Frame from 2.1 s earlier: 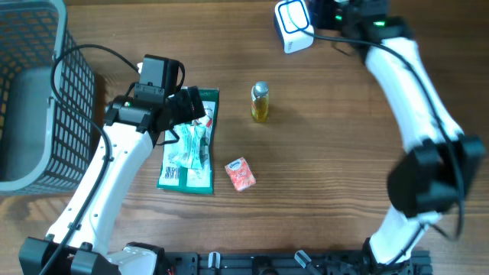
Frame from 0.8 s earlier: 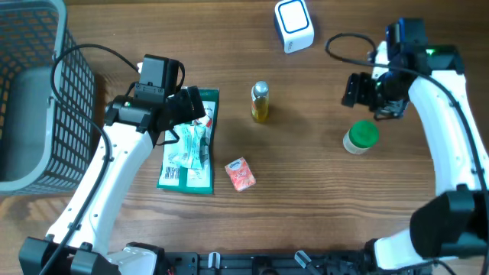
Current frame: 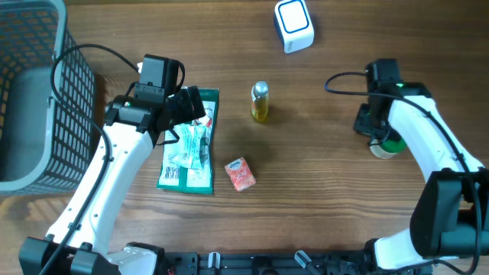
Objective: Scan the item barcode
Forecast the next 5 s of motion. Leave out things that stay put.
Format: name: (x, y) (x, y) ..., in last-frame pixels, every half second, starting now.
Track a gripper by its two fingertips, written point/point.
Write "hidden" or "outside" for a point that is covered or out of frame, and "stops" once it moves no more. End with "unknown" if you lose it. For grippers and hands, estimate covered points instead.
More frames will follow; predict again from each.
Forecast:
yellow bottle with silver cap: (260, 102) (260, 102) (260, 102) (260, 102) (260, 102) (260, 102) (265, 101) (279, 94) (295, 119) (288, 141) (285, 146)
robot's right gripper: (370, 132)/(372, 133) (300, 105)/(334, 112) (291, 106)/(319, 112) (248, 85)/(282, 78) (241, 97)/(272, 88) (251, 95)/(277, 91) (254, 99)/(275, 96) (274, 89)/(284, 89) (319, 107)/(322, 106) (304, 145)/(304, 145) (304, 143)/(303, 143)

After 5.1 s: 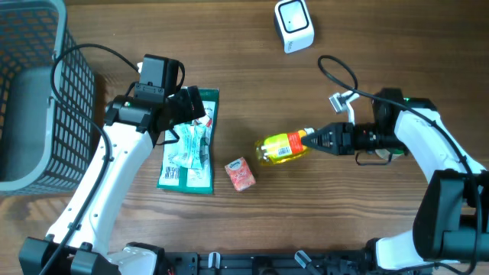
yellow bottle with silver cap: (285, 147) (315, 84) hidden (308, 2) hidden (300, 8) hidden (363, 101) (360, 100) hidden (360, 100)
robot's right gripper: (303, 141)/(303, 141) (323, 74)/(334, 75) (310, 29)/(323, 24) outside (287, 14)/(291, 5) (287, 19)/(292, 10) (333, 66)/(345, 64) (350, 97)/(374, 100) (350, 81)/(379, 85) (251, 121)/(273, 115) (212, 160)/(239, 150)

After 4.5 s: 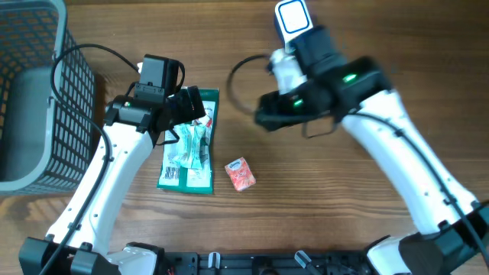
small red tissue pack: (240, 174) (240, 174) (240, 174) (240, 174) (241, 173) (247, 168) (257, 157) (267, 146) stops
robot's right gripper: (251, 121)/(273, 115) (212, 160)/(239, 150) (227, 150)/(236, 147) (226, 156)/(238, 152) (240, 163)/(246, 161) (250, 180)/(258, 178) (277, 145)/(284, 145) (250, 147)/(262, 143) (254, 147)/(266, 144) (260, 148)/(266, 146) (255, 142)/(266, 139)

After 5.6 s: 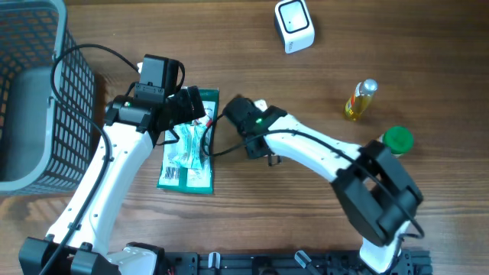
small red tissue pack: (268, 144) (266, 138) (266, 134) (268, 137) (269, 137) (270, 137) (270, 137) (270, 137) (287, 133) (303, 132) (312, 133)
robot's right gripper: (266, 142)/(267, 142) (266, 117)/(266, 116) (267, 133)/(268, 133) (269, 137)/(270, 137) (267, 136)/(274, 137) (284, 126)/(298, 130) (251, 136)/(290, 132) (256, 137)/(282, 135) (274, 141)/(278, 141) (312, 132)/(316, 132) (310, 134)/(314, 134)

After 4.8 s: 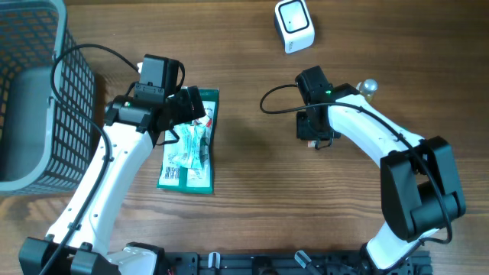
robot's left gripper: (159, 113)/(196, 102) (159, 113)/(196, 102) (159, 113)/(196, 102) (159, 113)/(196, 102) (159, 110)/(197, 100) (188, 144)/(189, 143) (189, 154)/(190, 153) (175, 157)/(185, 155) (190, 144)/(196, 143) (188, 152)/(192, 152) (189, 145)/(196, 144)
robot's right gripper: (310, 134)/(314, 134) (309, 133)/(314, 133) (300, 137)/(318, 135) (263, 98)/(280, 97) (245, 111)/(277, 111) (243, 105)/(275, 104) stops

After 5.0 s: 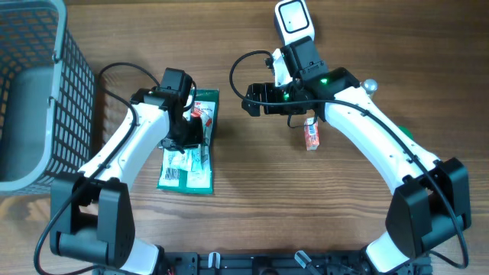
robot's left gripper: (189, 145)/(196, 144) (191, 147)/(200, 146) (181, 143)/(198, 140) (184, 162)/(194, 160) (178, 166)/(195, 162) (184, 142)/(198, 139) (169, 139)/(194, 131) (161, 164)/(185, 154) (174, 165)/(190, 158) (175, 167)/(192, 160) (183, 164)/(193, 160)

